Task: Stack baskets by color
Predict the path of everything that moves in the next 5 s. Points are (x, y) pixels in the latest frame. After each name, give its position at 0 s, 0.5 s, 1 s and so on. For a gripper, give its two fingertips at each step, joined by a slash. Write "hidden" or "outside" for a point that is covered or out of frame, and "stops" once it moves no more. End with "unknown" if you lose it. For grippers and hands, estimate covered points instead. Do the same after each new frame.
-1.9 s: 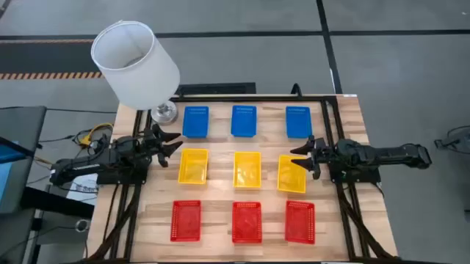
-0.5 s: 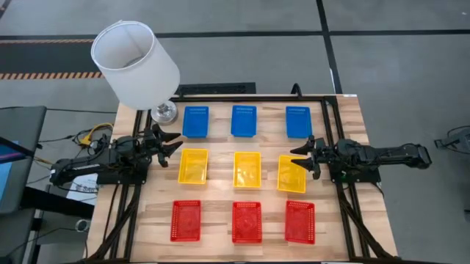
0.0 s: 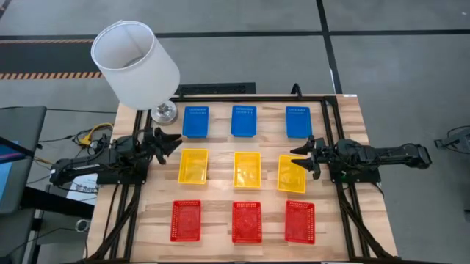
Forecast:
yellow plastic basket: (292, 174) (292, 174) (292, 174) (292, 174) (292, 174) (292, 174) (292, 174) (278, 168) (260, 162) (252, 162) (251, 166)
robot's left gripper: (182, 136)/(182, 141) (181, 135)/(181, 136) (181, 135)/(179, 134) (161, 118)/(155, 118) (166, 133)/(164, 133) stops
robot's right gripper: (291, 161)/(290, 151) (291, 157)/(290, 152) (291, 151)/(290, 149) (313, 120)/(310, 116) (309, 151)/(318, 150) (301, 178)/(311, 176) (300, 176)/(311, 175) (300, 175)/(301, 175) (275, 155)/(275, 155) (257, 168)/(258, 168) (258, 173)/(260, 173)

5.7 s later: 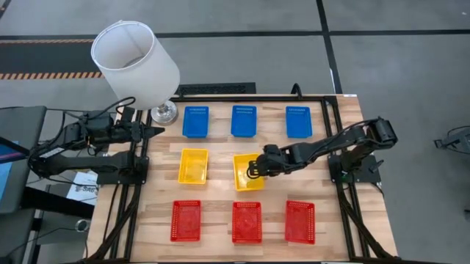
yellow plastic basket: (249, 172) (249, 172) (248, 172) (248, 172) (248, 172) (248, 172) (240, 168) stops
yellow plastic basket: (248, 172) (248, 172) (248, 172) (248, 172) (248, 172) (248, 172) (240, 169) stops
yellow plastic basket: (193, 166) (193, 166) (193, 166) (193, 166) (193, 166) (193, 166) (167, 176) stops
robot's left gripper: (164, 130)/(165, 129) (164, 130)/(165, 129) (164, 131)/(165, 130) (164, 131)/(165, 130) (164, 131)/(165, 130) (164, 131)/(165, 130) (164, 131)/(165, 130) (159, 147)/(162, 147) (159, 161)/(165, 162) (168, 168)/(172, 169) (171, 171)/(171, 171)
robot's right gripper: (256, 171)/(261, 171) (256, 158)/(262, 158) (223, 154)/(228, 153) (208, 163)/(213, 161) (203, 165)/(210, 163) (203, 164)/(211, 161) (203, 168)/(209, 166) (197, 168)/(201, 165) (226, 148)/(231, 144) (261, 130)/(268, 126) (263, 132)/(269, 128)

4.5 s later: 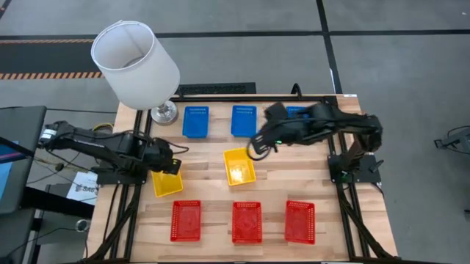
yellow plastic basket: (239, 166) (239, 166) (239, 166) (239, 166) (239, 166) (240, 166) (240, 166) (243, 165) (250, 162) stops
yellow plastic basket: (239, 167) (239, 167) (239, 167) (239, 167) (239, 167) (240, 167) (240, 167) (243, 166) (250, 162) stops
yellow plastic basket: (167, 176) (167, 176) (178, 173) (194, 170) (208, 166) stops
robot's left gripper: (168, 168)/(173, 169) (170, 171)/(171, 171) (191, 173)/(191, 173) (215, 164)/(215, 164) (193, 146)/(193, 146) (164, 146)/(167, 147) stops
robot's right gripper: (260, 131)/(267, 127) (263, 132)/(269, 128) (263, 132)/(269, 127) (262, 128)/(269, 124) (239, 146)/(245, 141) (225, 157)/(230, 154) (223, 175)/(227, 172) (221, 175)/(225, 172) (225, 175)/(230, 173) (216, 174)/(224, 171) (215, 173)/(222, 170)

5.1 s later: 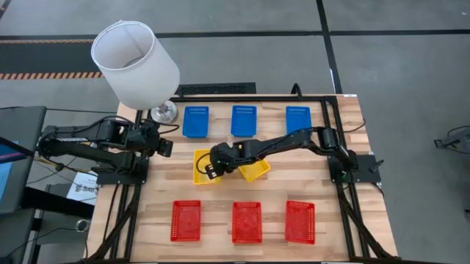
yellow plastic basket: (251, 163) (251, 163) (251, 163) (252, 163) (249, 166) (245, 168) (242, 167) stops
yellow plastic basket: (251, 164) (251, 164) (251, 164) (252, 164) (249, 167) (245, 168) (242, 168) stops
yellow plastic basket: (206, 166) (216, 161) (225, 156) (250, 157) (248, 163) (245, 166) stops
robot's left gripper: (165, 144)/(170, 146) (165, 144)/(170, 146) (169, 141)/(174, 142) (172, 138)/(176, 138) stops
robot's right gripper: (214, 173)/(220, 170) (217, 173)/(218, 173) (238, 155)/(238, 155) (263, 154)/(263, 154) (262, 163)/(263, 163) (251, 166)/(252, 166) (250, 169)/(254, 168) (257, 156)/(264, 154) (299, 119)/(308, 117) (306, 121)/(316, 121) (305, 129)/(312, 130)

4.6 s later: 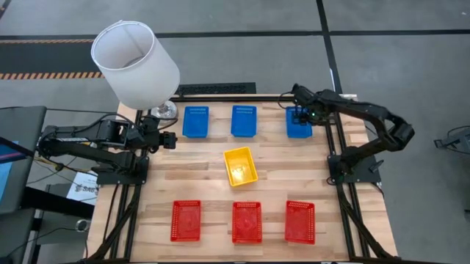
blue plastic basket: (299, 122) (297, 122) (275, 112) (253, 107) (242, 118) (243, 121) stops
robot's right gripper: (306, 124)/(316, 124) (306, 128)/(309, 129) (292, 113)/(292, 113) (261, 115)/(261, 115) (251, 124)/(251, 124) (253, 125)/(254, 125) (253, 123)/(258, 123) (225, 113)/(232, 112) (184, 127)/(188, 124) (196, 128)/(201, 126) (205, 123)/(215, 120)

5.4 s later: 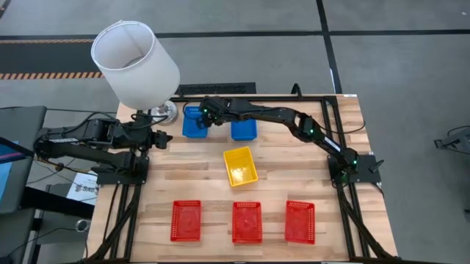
blue plastic basket: (244, 124) (244, 124) (244, 124) (239, 122) (237, 124) (251, 121) stops
blue plastic basket: (244, 125) (244, 125) (244, 125) (240, 124) (237, 125) (251, 122) stops
robot's left gripper: (167, 136)/(171, 137) (167, 136)/(171, 137) (168, 137)/(171, 137) (168, 137)/(171, 138) (167, 137)/(171, 138) (167, 135)/(171, 136) (169, 136)/(173, 137) (187, 131)/(187, 131) (189, 126)/(189, 126) (198, 137)/(198, 137) (191, 119)/(191, 119)
robot's right gripper: (205, 121)/(215, 118) (204, 123)/(214, 121) (202, 127)/(212, 125) (202, 135)/(209, 134) (203, 130)/(212, 127) (229, 119)/(238, 115) (229, 114)/(238, 109) (261, 103)/(262, 102) stops

